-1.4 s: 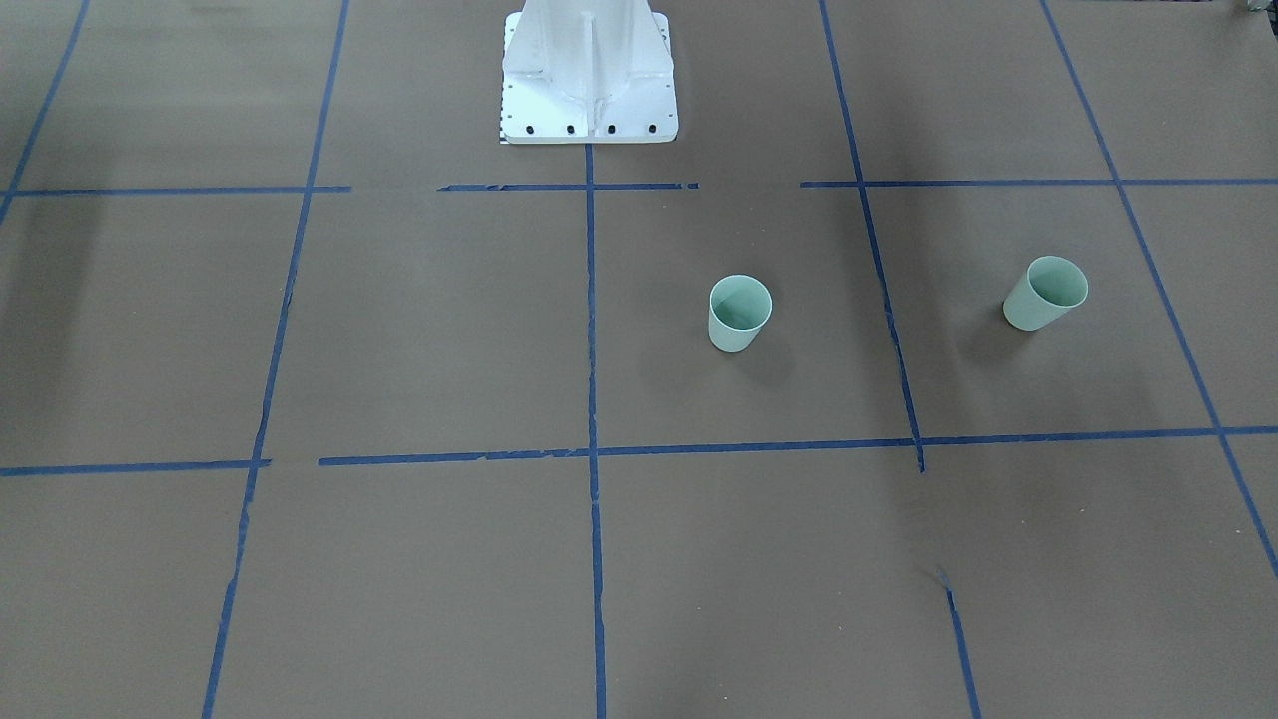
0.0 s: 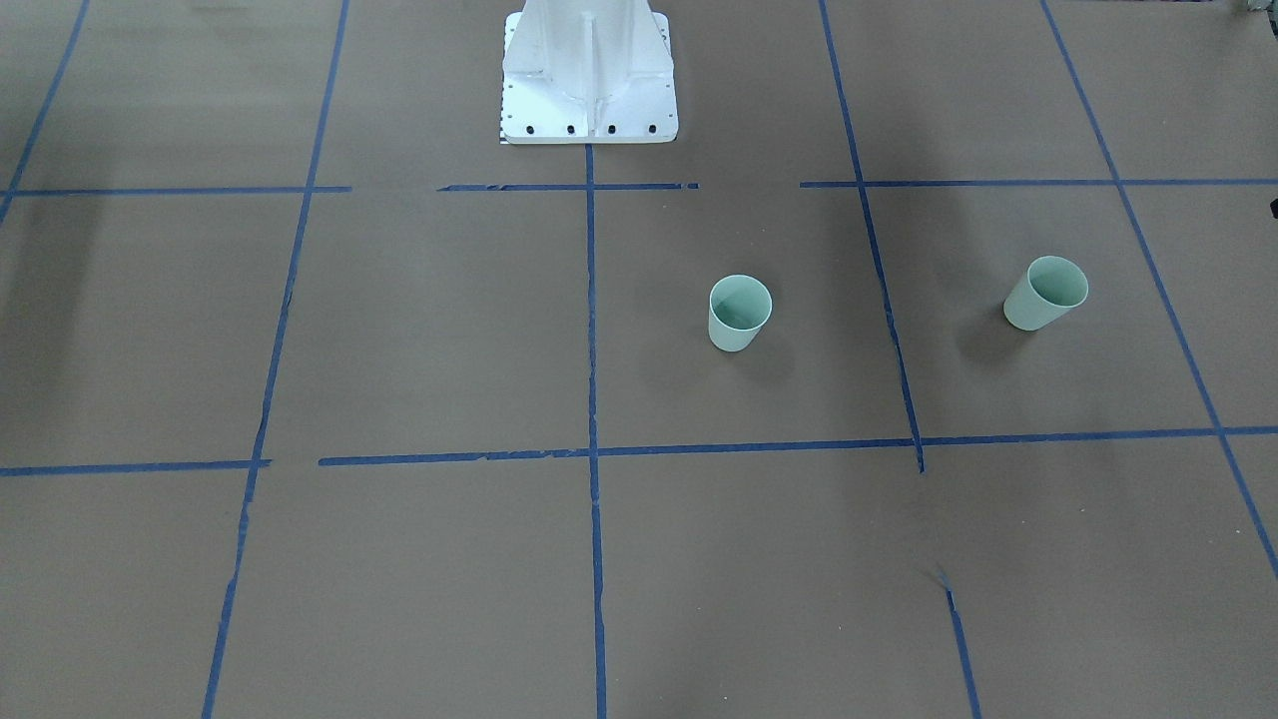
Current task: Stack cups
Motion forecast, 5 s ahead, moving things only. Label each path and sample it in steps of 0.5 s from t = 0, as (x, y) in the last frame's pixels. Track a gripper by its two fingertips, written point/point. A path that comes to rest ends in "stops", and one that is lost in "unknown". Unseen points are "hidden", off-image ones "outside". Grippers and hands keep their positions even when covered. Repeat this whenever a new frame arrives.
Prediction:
mint green cup: (1044, 292) (1044, 292) (1044, 292) (1043, 289) (1039, 284) (1036, 280) (986, 276) (894, 274) (801, 272) (769, 276) (755, 281)
robot's left gripper: outside/(1273, 215) (1233, 255)/(1165, 248) (1145, 274)/(1083, 273) (1115, 276)/(1056, 277) (1084, 281)/(1064, 282) (1072, 278)/(1071, 278) (1052, 260)/(1051, 260) (971, 261)/(969, 261) (827, 261)/(826, 261) (796, 264)/(795, 265) (784, 265)/(783, 265)

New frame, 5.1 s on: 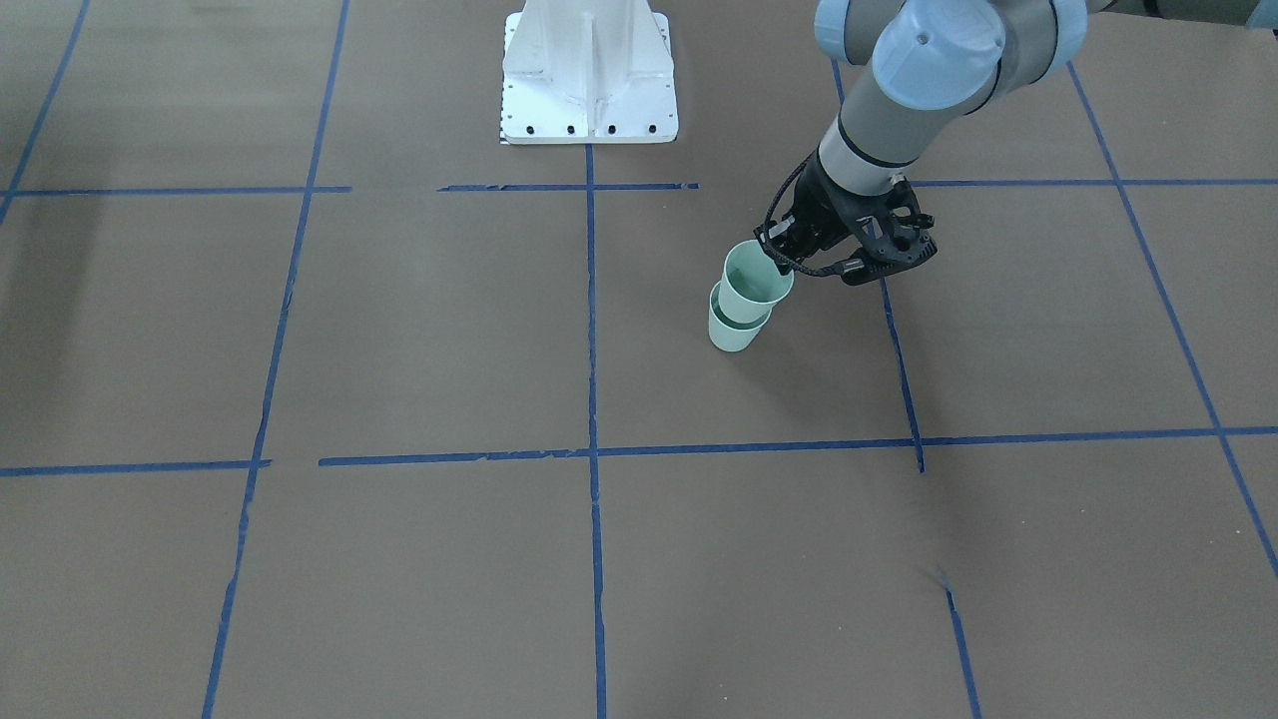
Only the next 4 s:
mint green cup: (753, 282) (748, 294) (743, 306) stops
robot's left gripper: (784, 266)/(782, 266) (790, 270)/(779, 274) (817, 259)/(761, 276) (910, 263)/(839, 271) (1164, 266)/(1083, 256) outside outside stops

